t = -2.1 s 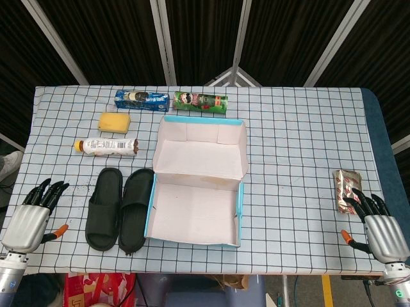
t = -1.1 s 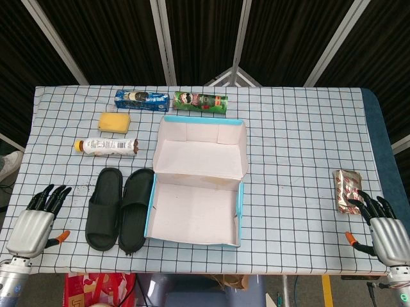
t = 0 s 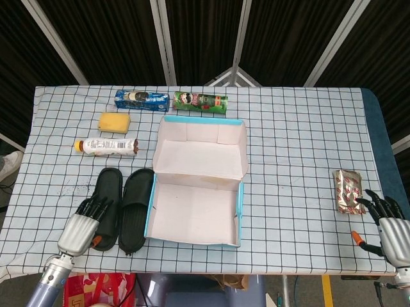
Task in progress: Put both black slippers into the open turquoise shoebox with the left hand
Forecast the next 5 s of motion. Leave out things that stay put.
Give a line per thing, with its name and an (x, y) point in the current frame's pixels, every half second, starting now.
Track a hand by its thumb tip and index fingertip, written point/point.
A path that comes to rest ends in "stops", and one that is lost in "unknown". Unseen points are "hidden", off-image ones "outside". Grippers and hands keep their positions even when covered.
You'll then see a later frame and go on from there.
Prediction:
black slipper: (104, 210) (102, 211) (92, 191) (125, 168) (180, 179) (192, 186) (198, 190) (196, 195) (191, 198) (189, 196) (189, 192)
open turquoise shoebox: (197, 182) (197, 182) (197, 182) (197, 182) (197, 182) (198, 182) (198, 182) (198, 182) (193, 182) (190, 180) (189, 178)
left robot hand: (101, 237)/(113, 201) (98, 235)/(109, 202) (84, 220)/(94, 189) (104, 195)/(128, 177) (147, 189)/(191, 189) (161, 191)/(206, 196) (168, 196)/(211, 200) (168, 200)/(208, 202) (165, 204)/(204, 204) (166, 203)/(204, 203) (170, 200)/(207, 200)

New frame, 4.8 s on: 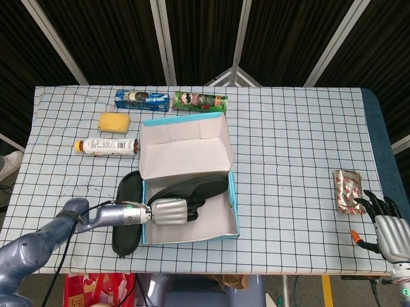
black slipper: (188, 194) (189, 190) (191, 186) (192, 187) (191, 192) stops
left robot hand: (168, 201)/(206, 201) (172, 198)/(209, 198) (173, 193)/(210, 193) (171, 194)/(209, 191) (162, 198)/(191, 187) (138, 212)/(159, 189) (122, 224)/(132, 188) (128, 217)/(137, 176) (133, 213)/(141, 176) (136, 210)/(141, 175) (135, 210)/(140, 176)

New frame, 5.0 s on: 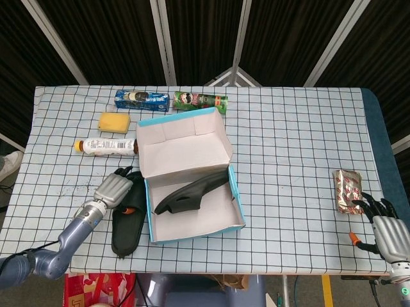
black slipper: (129, 214) (115, 209) (102, 192) (145, 178) (193, 194) (192, 203) (188, 210) (183, 213) stops
left robot hand: (135, 210)/(140, 176) (119, 204)/(130, 169) (109, 190)/(122, 161) (153, 190)/(178, 162) (214, 208)/(239, 185) (214, 214)/(237, 197) (212, 218)/(232, 205) (208, 218)/(227, 206) (205, 218)/(227, 209) (199, 220)/(223, 207) (178, 216)/(199, 195)

